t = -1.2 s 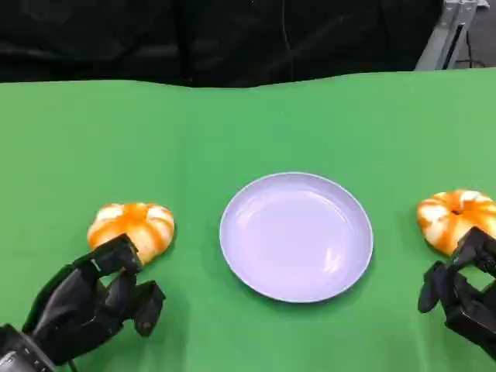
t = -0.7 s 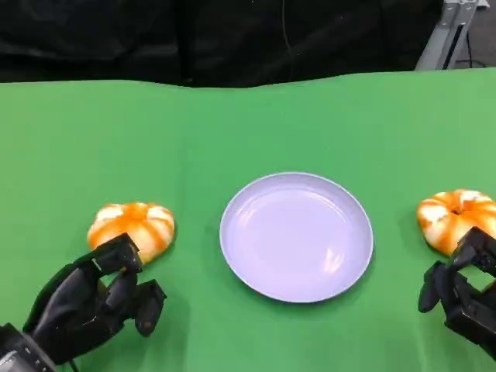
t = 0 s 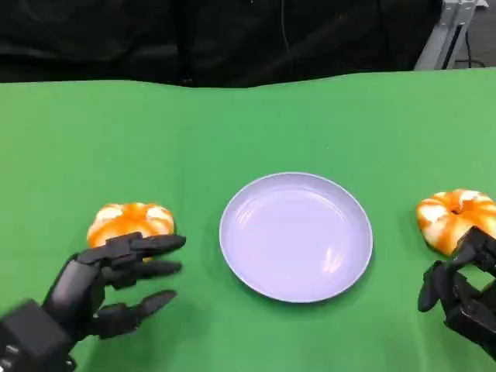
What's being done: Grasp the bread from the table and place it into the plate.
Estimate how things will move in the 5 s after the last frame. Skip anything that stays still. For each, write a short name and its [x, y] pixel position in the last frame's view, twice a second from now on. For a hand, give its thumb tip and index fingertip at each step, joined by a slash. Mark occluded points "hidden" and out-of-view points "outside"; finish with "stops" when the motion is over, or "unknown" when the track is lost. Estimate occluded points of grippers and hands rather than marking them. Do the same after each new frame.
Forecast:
orange striped bread ring: [131, 234] [131, 234] [131, 234] [131, 234] [131, 234] [131, 234] [135, 229] [144, 212] [171, 175] [217, 160] [267, 178]
left robot hand: [174, 293]/[184, 240] [151, 267]/[155, 183] [147, 263]/[154, 183] [147, 264]/[154, 195] [146, 265]/[152, 205] [145, 266]/[150, 216] [150, 255]/[154, 213] [161, 235]/[163, 197] [188, 201]/[187, 160] [228, 190]/[232, 146] [273, 211]/[284, 164]

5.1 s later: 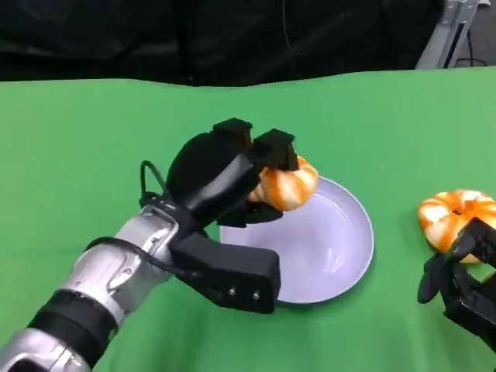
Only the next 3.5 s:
orange striped bread ring: [277, 181] [287, 196] [297, 211] [304, 227] [307, 246] [308, 254] stops
left robot hand: [281, 215]/[295, 168] [288, 229]/[304, 183] [294, 243]/[314, 199] [294, 253]/[315, 199] [283, 258]/[304, 178] [244, 282]/[257, 200] [188, 318]/[185, 251] [143, 346]/[127, 291]

